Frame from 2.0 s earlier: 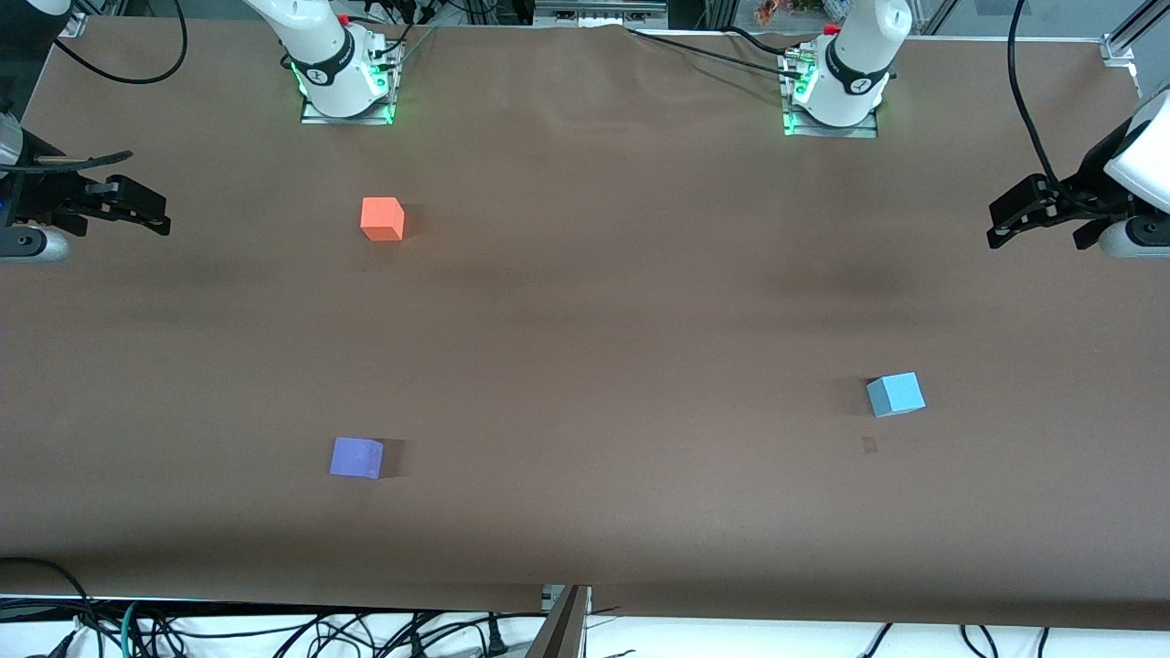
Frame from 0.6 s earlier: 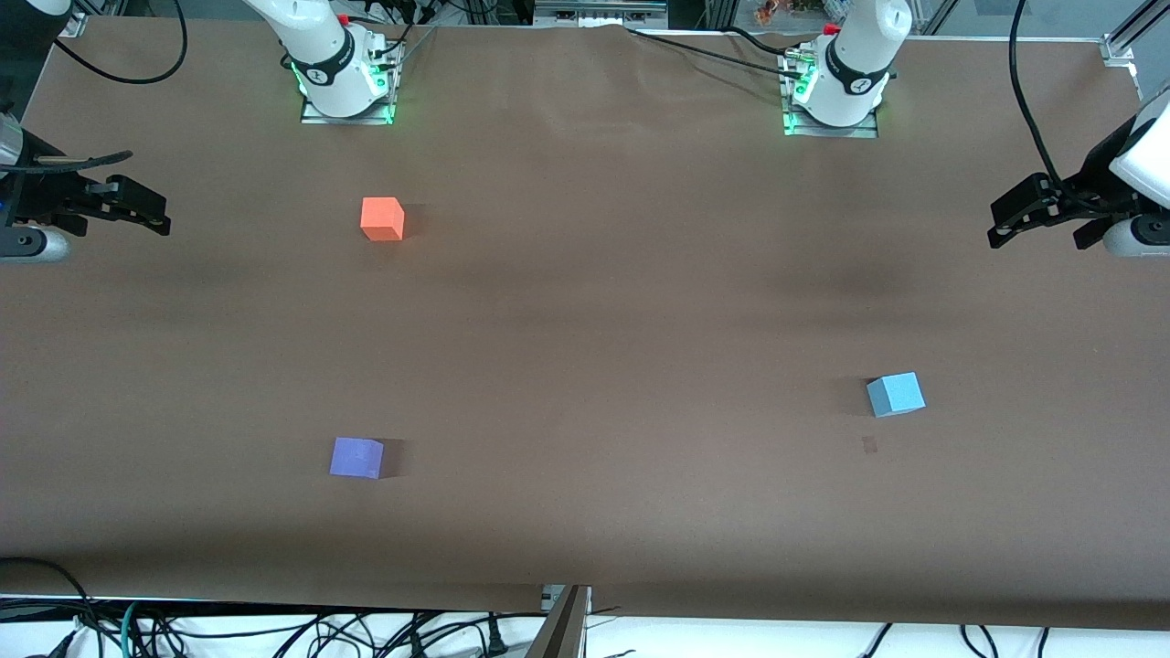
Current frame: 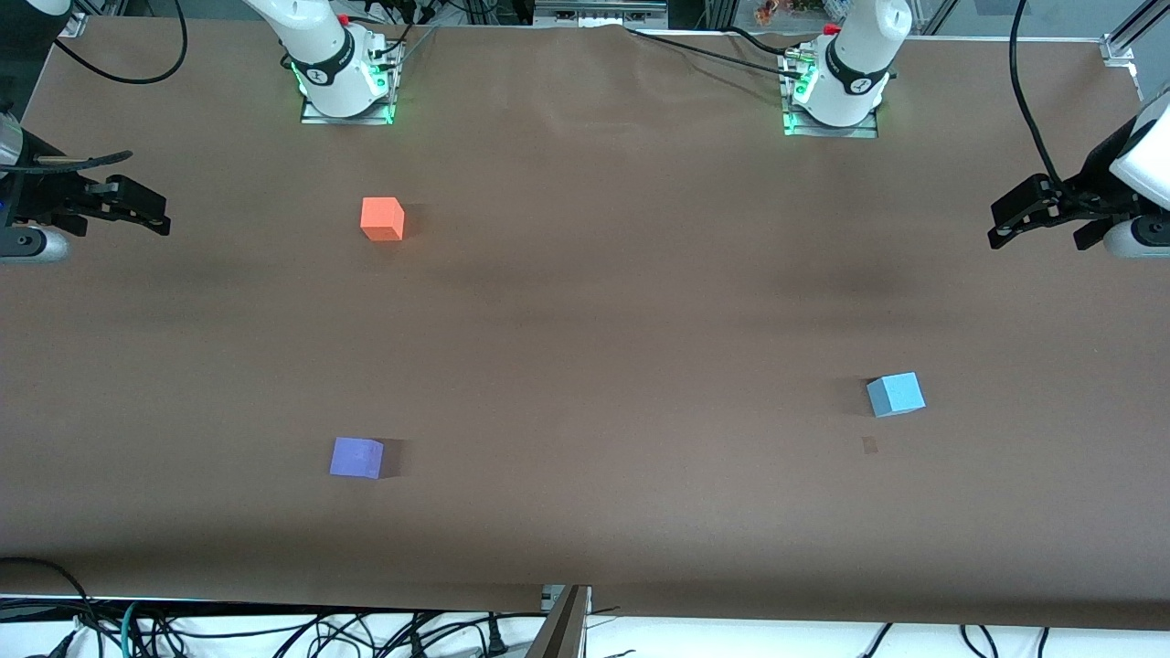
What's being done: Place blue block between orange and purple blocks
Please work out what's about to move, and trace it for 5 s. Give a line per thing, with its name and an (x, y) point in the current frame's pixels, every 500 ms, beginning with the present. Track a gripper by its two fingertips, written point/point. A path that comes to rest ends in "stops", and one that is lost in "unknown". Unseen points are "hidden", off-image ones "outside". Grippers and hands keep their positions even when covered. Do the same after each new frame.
robot's left gripper: (994, 241)/(1072, 241) (993, 245)/(1070, 245) (993, 249)/(1071, 249) (972, 285)/(1042, 282) (951, 367)/(1002, 365) (883, 392)/(930, 383) (875, 401)/(922, 392) (879, 403)/(927, 393) (879, 399)/(926, 389) (883, 397)/(918, 390) (881, 398)/(909, 394)

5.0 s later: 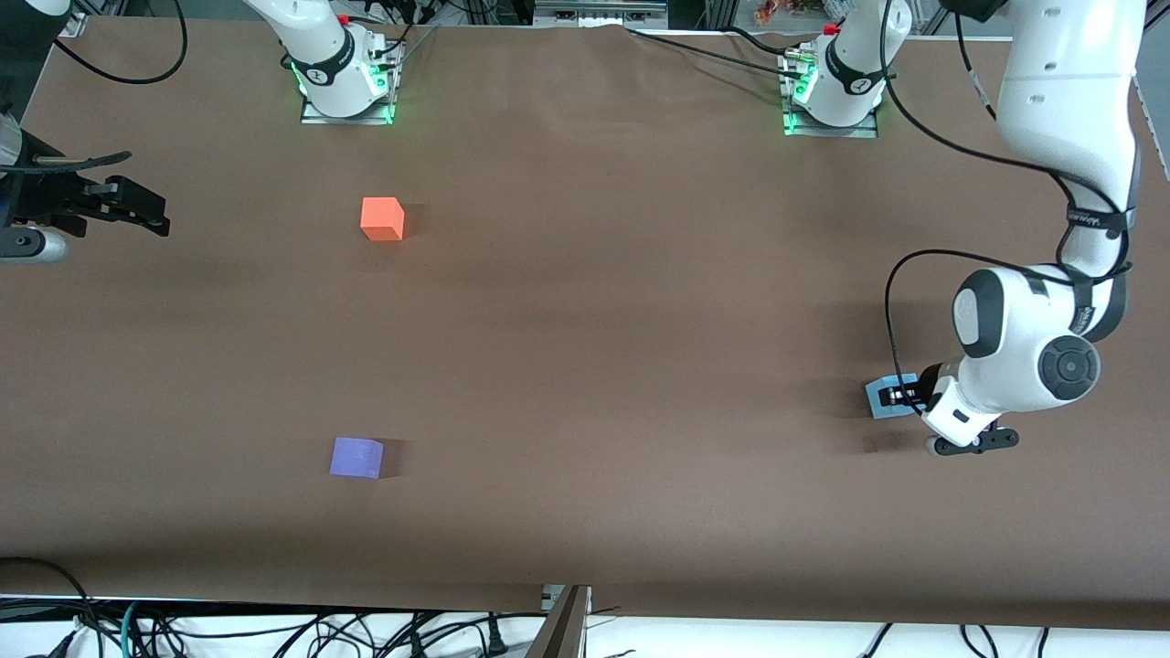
light blue block: (894, 397) (773, 361) (609, 343) (585, 373) stops
robot's left gripper: (882, 398)/(909, 394) (770, 363)/(801, 364) (593, 338)/(622, 336) (589, 359)/(641, 351) (711, 396)/(764, 380) (859, 298)/(922, 284) (949, 267)/(1011, 258) (939, 292)/(1001, 284) (940, 294)/(1002, 286) (1000, 274)/(1072, 266) (985, 238)/(1061, 233)
robot's right gripper: (87, 229)/(163, 229) (87, 230)/(164, 229) (94, 242)/(170, 239) (124, 261)/(196, 257) (187, 290)/(255, 284) (386, 349)/(445, 329) (502, 356)/(550, 329) (553, 369)/(595, 340) (569, 374)/(609, 345) stops

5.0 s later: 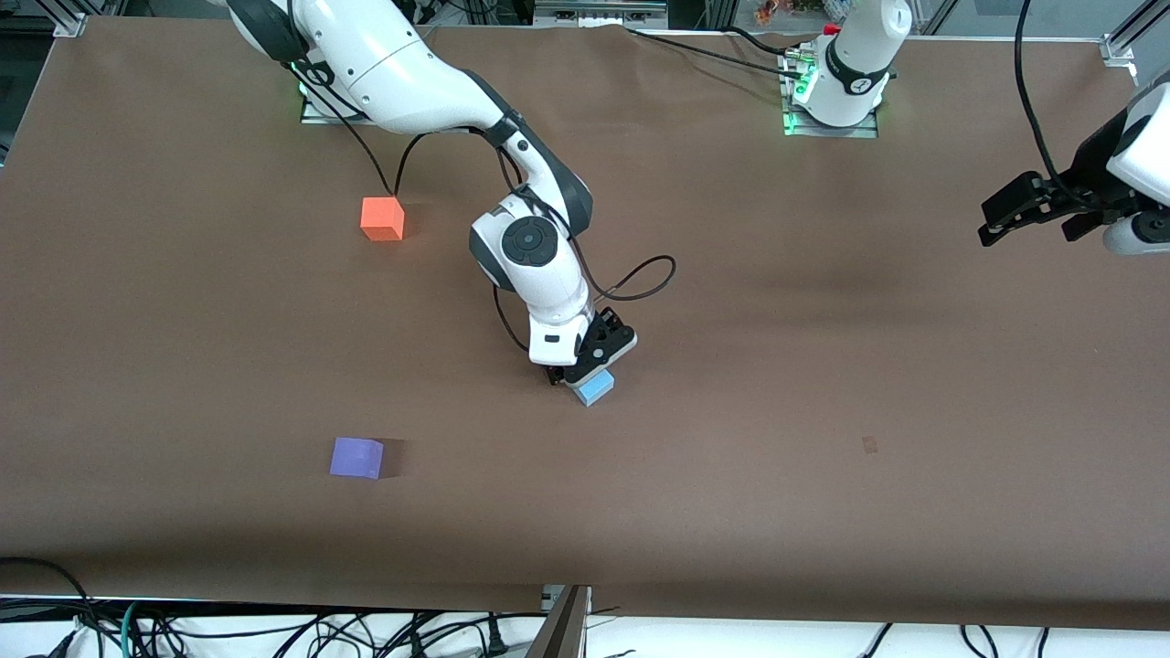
light blue block: (589, 378) (589, 378) (589, 378) (587, 377) (487, 379) (387, 382) (366, 362) (369, 339) stops
robot's right gripper: (571, 382)/(611, 352) (570, 384)/(610, 354) (573, 387)/(611, 357) (581, 387)/(604, 368) (500, 391)/(531, 375) (371, 386)/(407, 383) (346, 356)/(379, 360) (352, 335)/(383, 337) stops

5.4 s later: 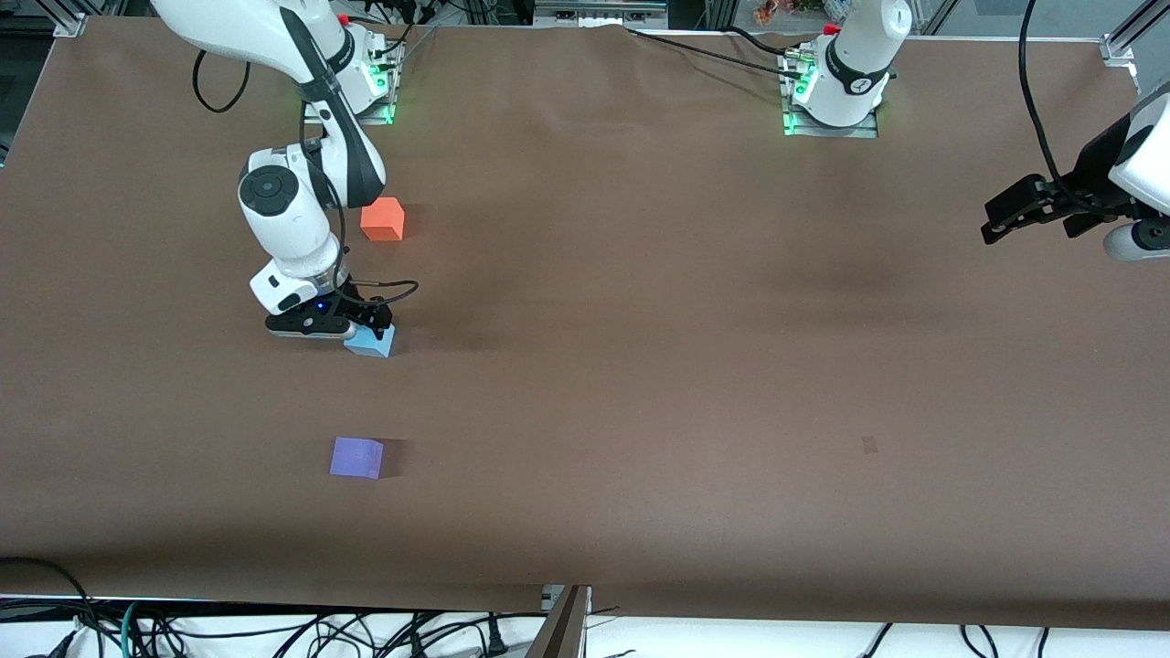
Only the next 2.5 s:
robot's right gripper: (332, 334)/(378, 336) (309, 331)/(363, 335) (259, 298)/(325, 299) (205, 258)/(277, 260) (137, 228)/(213, 233) (118, 214)/(193, 215)

